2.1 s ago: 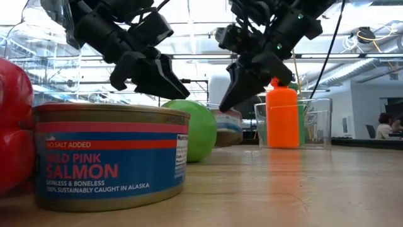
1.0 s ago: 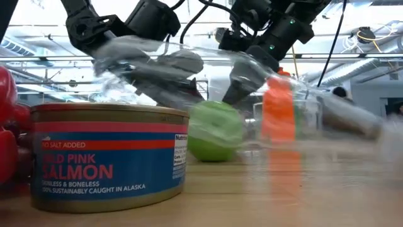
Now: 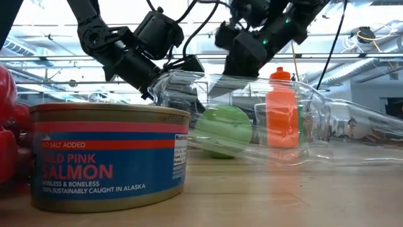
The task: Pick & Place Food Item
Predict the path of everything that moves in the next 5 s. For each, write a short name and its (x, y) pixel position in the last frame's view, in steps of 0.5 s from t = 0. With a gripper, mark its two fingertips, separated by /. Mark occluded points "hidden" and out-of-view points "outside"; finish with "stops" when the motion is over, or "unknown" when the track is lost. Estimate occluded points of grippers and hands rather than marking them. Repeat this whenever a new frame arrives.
robot's left gripper: (215, 123)/(215, 133) (215, 122)/(214, 136) (219, 119)/(218, 132) (218, 116)/(217, 130) (220, 104)/(218, 122) (223, 100)/(222, 118) (225, 104)/(223, 121) (228, 109)/(225, 122) (227, 108)/(224, 123) (229, 105)/(225, 125) (226, 111)/(223, 124)
robot's right gripper: (209, 93)/(209, 93) (241, 98)/(241, 98) (232, 128)/(232, 128) (227, 122)/(227, 122) (227, 118)/(227, 118) (222, 113)/(222, 113) (222, 113)/(222, 113) (223, 114)/(223, 114) (224, 115)/(224, 115) (220, 111)/(220, 111) (221, 111)/(221, 111)

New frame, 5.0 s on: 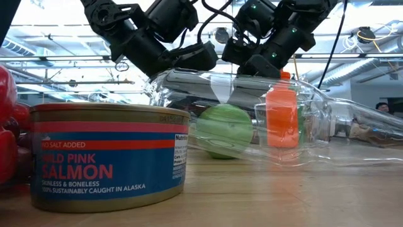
small food can: hidden hidden (199, 124) (188, 70) (152, 52) (128, 70) (117, 90) hidden hidden hidden (114, 110)
robot's left gripper: (226, 111)/(223, 124) (222, 113)/(219, 126) (220, 100)/(218, 114) (189, 49)/(190, 61) (143, 35)/(146, 46) (119, 65)/(120, 74) (113, 78)/(115, 87) (112, 100)/(111, 112) (113, 107)/(112, 120) (108, 118)/(105, 130) (101, 116)/(97, 127)
robot's right gripper: (221, 111)/(221, 111) (224, 87)/(224, 87) (241, 96)/(241, 96) (247, 100)/(247, 100) (256, 110)/(256, 110) (256, 82)/(256, 82) (277, 36)/(277, 36) (281, 43)/(281, 43) stops

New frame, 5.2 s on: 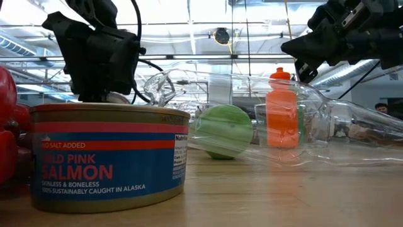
robot's left gripper: (99, 111)/(96, 123) (101, 115)/(98, 127) (98, 115)/(90, 134) (103, 107)/(94, 126) (102, 80)/(100, 92) (96, 27)/(96, 26) outside outside (91, 36)/(91, 36) (93, 37)/(92, 36) (95, 39)/(94, 39)
robot's right gripper: (281, 44)/(281, 44) (281, 44)/(281, 44) (281, 44)/(281, 44) (281, 44)/(281, 44) (281, 44)/(281, 44) (281, 44)/(281, 44) (279, 38)/(279, 38) (279, 37)/(279, 37) (278, 41)/(278, 41) (274, 55)/(274, 55) (274, 51)/(274, 51)

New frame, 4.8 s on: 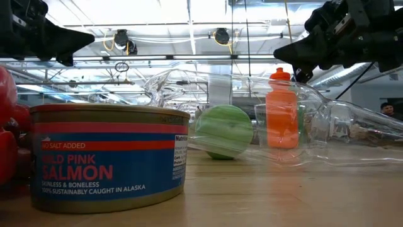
clear plastic bottle: (275, 118) (275, 118) (275, 118) (275, 118) (275, 118) (275, 118) (275, 118) (275, 118) (275, 118) (275, 118) (271, 95)
robot's left gripper: (93, 37)/(92, 36) (95, 40)/(94, 39) (97, 44)/(96, 43) (96, 61)/(96, 60) stops
robot's right gripper: (274, 51)/(274, 51) (275, 49)/(275, 49) (275, 48)/(275, 48) (275, 60)/(275, 60) (299, 28)/(299, 28) outside/(402, 40) outside outside outside outside outside

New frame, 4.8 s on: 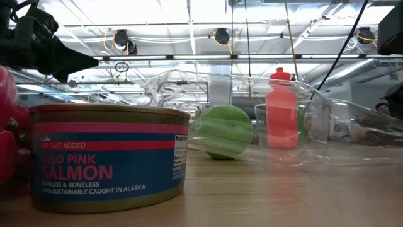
clear plastic bottle: (275, 118) (264, 60) hidden hidden (196, 1) stops
robot's left gripper: (98, 62)/(98, 61) (98, 62)/(98, 61) (98, 62)/(98, 61) (91, 29)/(89, 28) (105, 19)/outside (136, 19)/outside (140, 8)/outside outside outside outside (160, 8)/outside
robot's right gripper: outside outside outside outside (287, 5)/(280, 8) (267, 8)/(263, 6) (275, 6)/(270, 3) (272, 6)/(267, 3) (270, 7)/(265, 4) (270, 8)/(267, 5) (266, 13)/(265, 10)

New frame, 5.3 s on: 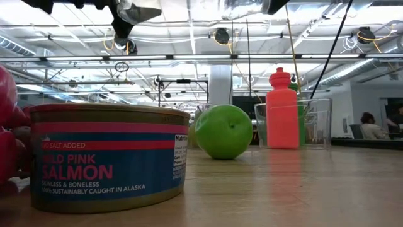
clear plastic bottle: (192, 1) (186, 5) (183, 1) (180, 0) (180, 1) (181, 2) (181, 3) (181, 5) (181, 6) (183, 3) (188, 3)
robot's left gripper: (159, 15)/outside (159, 14)/outside outside outside outside outside (161, 5)/outside (160, 8)/outside (160, 10)/outside (159, 7)/outside (129, 3)/outside
robot's right gripper: (264, 14)/(263, 10) (258, 10)/(257, 5) (265, 2)/(260, 1) outside outside outside outside outside outside outside outside

